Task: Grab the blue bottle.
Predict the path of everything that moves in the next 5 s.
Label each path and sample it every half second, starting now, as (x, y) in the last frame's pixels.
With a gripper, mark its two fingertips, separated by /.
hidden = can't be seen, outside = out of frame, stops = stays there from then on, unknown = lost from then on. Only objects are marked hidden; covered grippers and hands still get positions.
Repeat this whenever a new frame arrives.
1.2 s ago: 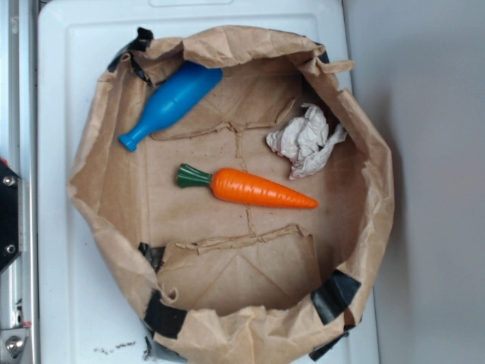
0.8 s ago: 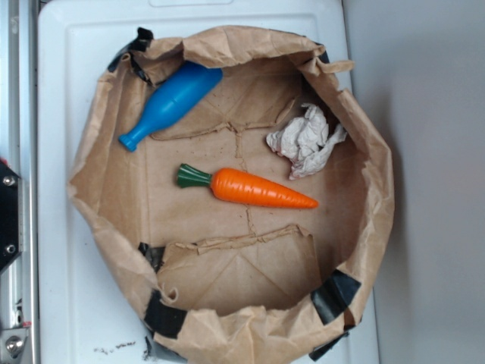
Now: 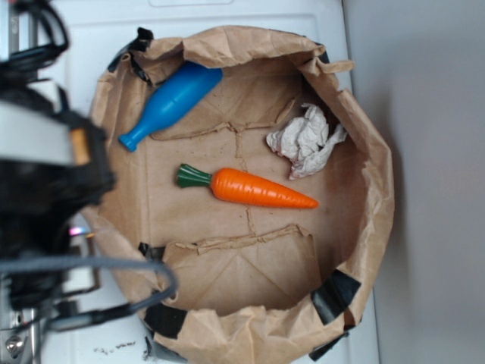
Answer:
orange toy carrot: (246, 188) (246, 188) (246, 188) (246, 188) (246, 188) (245, 190) (242, 196) (238, 196) (240, 187) stops
black robot gripper: (76, 174)/(79, 254) (163, 163)/(164, 239) (199, 163)/(201, 237) (211, 160)/(213, 232) (232, 139)/(240, 206) (230, 121)/(249, 182) (225, 112)/(253, 168) (230, 114)/(261, 162) (222, 113)/(256, 162) (206, 107)/(229, 172) (200, 109)/(220, 178)

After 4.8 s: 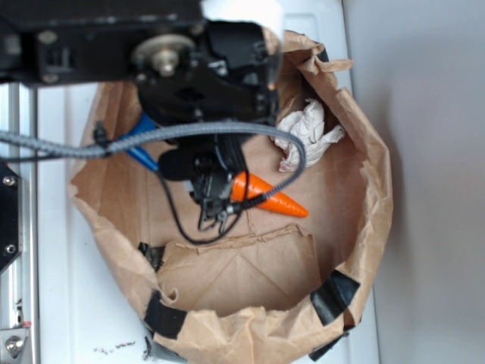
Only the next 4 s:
blue bottle: (172, 102) (172, 102) (172, 103) (171, 103) (174, 108) (184, 119) (186, 123) (180, 129) (168, 118)
crumpled white paper: (303, 136) (303, 136) (303, 136) (303, 137) (303, 139) (302, 143) (301, 144) (303, 145) (305, 141)
black robot gripper: (196, 106)/(208, 180) (206, 112)/(239, 175) (202, 104)/(246, 162) (194, 91)/(246, 147) (191, 85)/(247, 137) (196, 89)/(247, 135) (197, 91)/(244, 134) (193, 94)/(238, 141) (189, 80)/(233, 146)

